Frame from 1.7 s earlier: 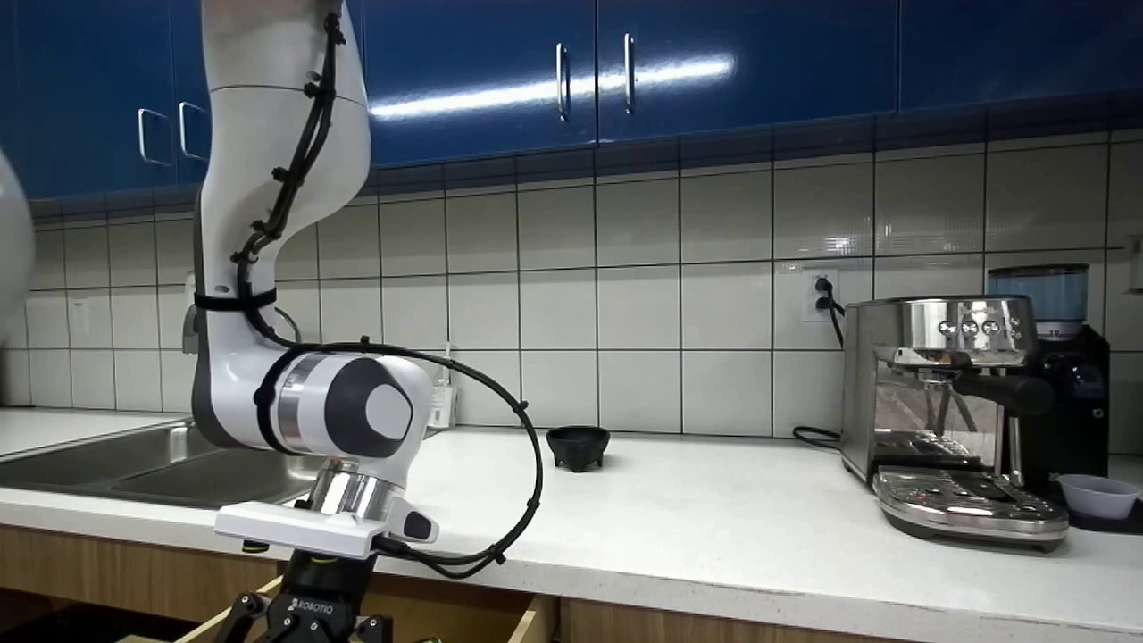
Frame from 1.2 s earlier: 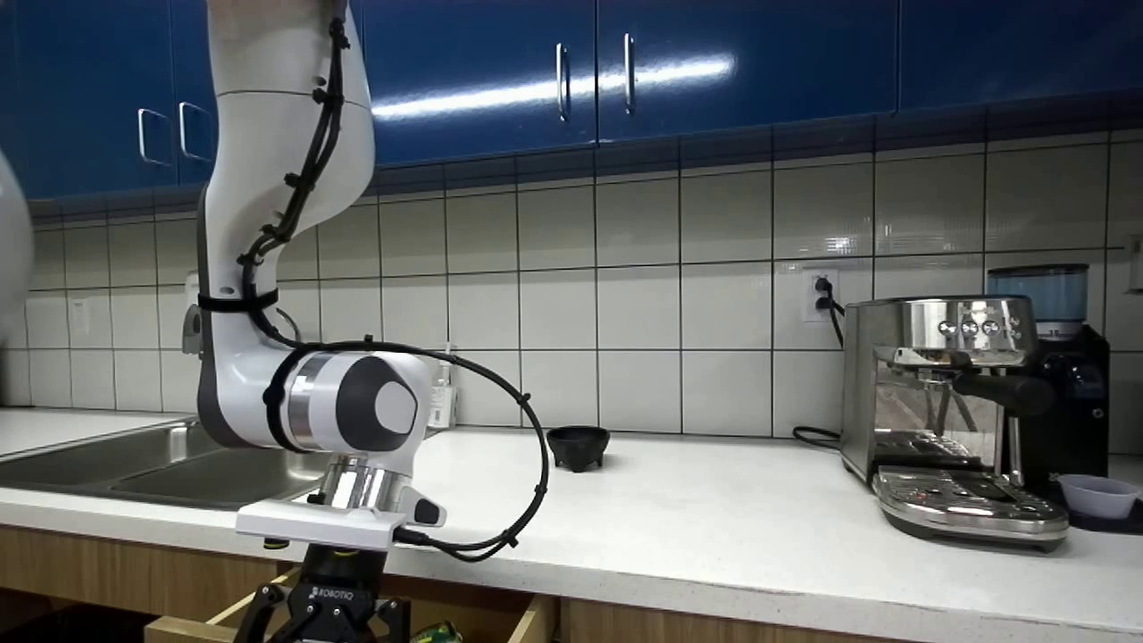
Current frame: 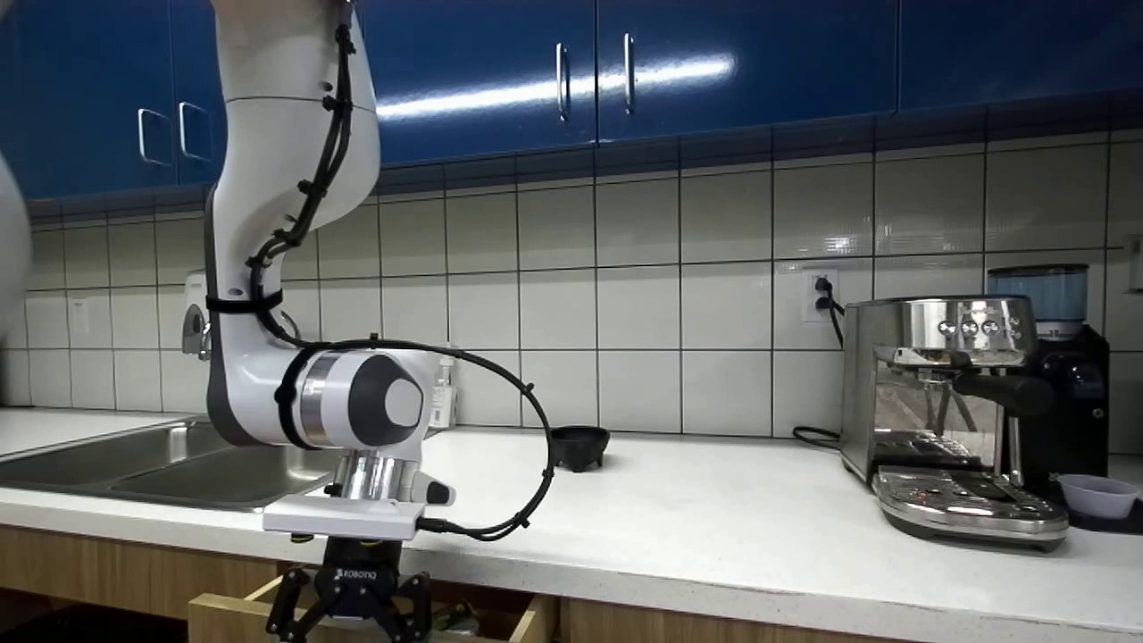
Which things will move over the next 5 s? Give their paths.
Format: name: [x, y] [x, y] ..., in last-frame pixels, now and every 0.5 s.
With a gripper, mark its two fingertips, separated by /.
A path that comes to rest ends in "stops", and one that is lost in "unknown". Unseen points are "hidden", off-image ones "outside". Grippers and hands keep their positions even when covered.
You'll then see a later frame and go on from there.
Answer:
wooden drawer: [384, 618] [390, 616] [397, 614] [401, 613] [405, 612] stops
gripper: outside outside outside [425, 625]/[347, 631] [429, 618]/[352, 624] [429, 617]/[354, 622] [427, 605]/[355, 611] [421, 595]/[356, 598] [425, 586]/[359, 591] [451, 543]/[384, 551] [488, 479]/[420, 493]

